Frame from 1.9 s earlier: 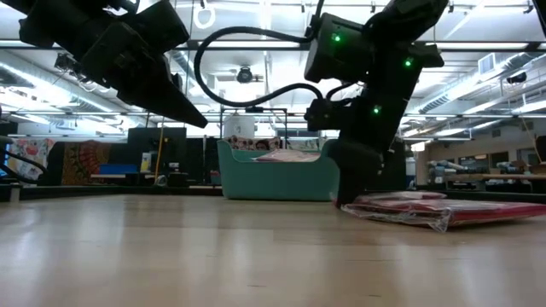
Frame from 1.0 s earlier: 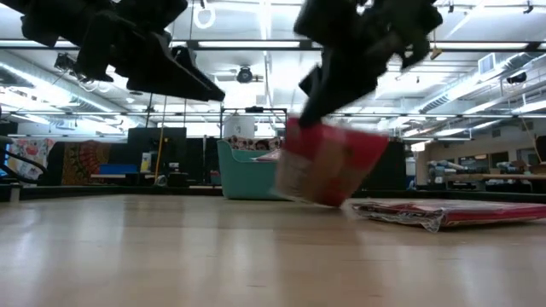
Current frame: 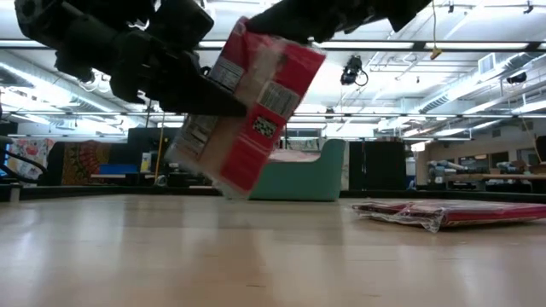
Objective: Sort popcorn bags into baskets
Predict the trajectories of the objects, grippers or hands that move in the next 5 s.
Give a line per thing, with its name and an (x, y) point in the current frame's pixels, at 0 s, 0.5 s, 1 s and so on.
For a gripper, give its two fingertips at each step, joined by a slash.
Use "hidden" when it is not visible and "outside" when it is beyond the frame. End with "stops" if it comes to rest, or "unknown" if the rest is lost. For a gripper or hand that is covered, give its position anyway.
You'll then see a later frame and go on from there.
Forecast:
red popcorn bag: (247, 107) (258, 89) (268, 70) (278, 89) (289, 126) (302, 139) (305, 141) (302, 128) (298, 132) (295, 142) (292, 152)
robot's left gripper: (254, 113)/(247, 111) (249, 111)/(249, 111) (271, 85)/(272, 86) (282, 93)/(283, 95) (293, 126)/(294, 128) (298, 132)/(302, 139) (291, 143)/(294, 149) (297, 119)/(297, 123) (288, 137)/(288, 139) (284, 143)/(284, 154) (297, 131)/(298, 137)
robot's right gripper: (249, 25)/(248, 25) (269, 16)/(268, 19) (320, 72)/(321, 74) (344, 96)/(345, 97) (353, 105)/(354, 106) (357, 103)/(358, 104) (357, 95)/(357, 97) (358, 94)/(357, 96) (358, 94)/(358, 95) (357, 93)/(357, 95) (366, 108)/(365, 109)

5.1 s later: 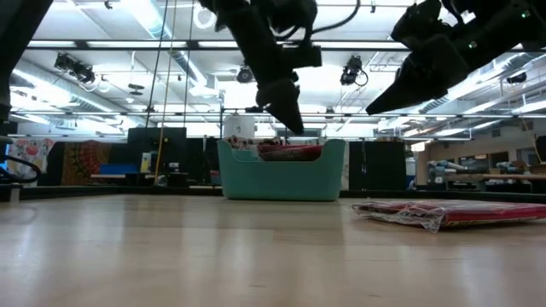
red popcorn bag: (454, 213) (454, 213) (454, 213) (454, 213) (422, 195) (389, 178) (337, 141) (286, 107) (291, 138) (293, 145) (293, 145)
robot's left gripper: (301, 129)/(302, 135) (288, 136)/(286, 141) (277, 133)/(272, 137) (275, 135)/(270, 139) (267, 127)/(262, 129) (250, 117)/(242, 119) (232, 116)/(224, 119) (208, 108)/(201, 110) (189, 92)/(184, 89) (171, 96)/(168, 93) (157, 89)/(156, 86)
robot's right gripper: (368, 111)/(367, 112) (379, 110)/(376, 111) (446, 171)/(436, 173) (505, 181)/(473, 177) (522, 236)/(470, 215) (460, 200)/(458, 200) (331, 72)/(331, 72) (295, 95)/(295, 94) (294, 128)/(295, 127) (315, 103)/(318, 103) (354, 99)/(357, 103)

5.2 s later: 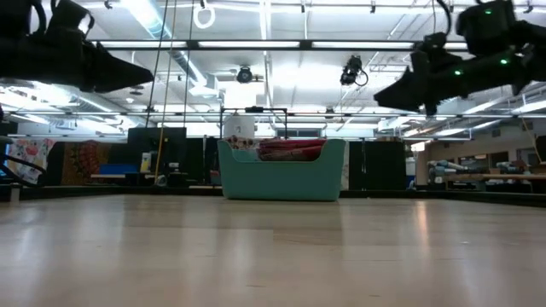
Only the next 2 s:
robot's left gripper: (154, 80)/(154, 77) (144, 69)/(143, 67) (138, 56)/(137, 55) stops
robot's right gripper: (373, 98)/(377, 103) (404, 96)/(408, 103) (416, 77)/(422, 85) stops

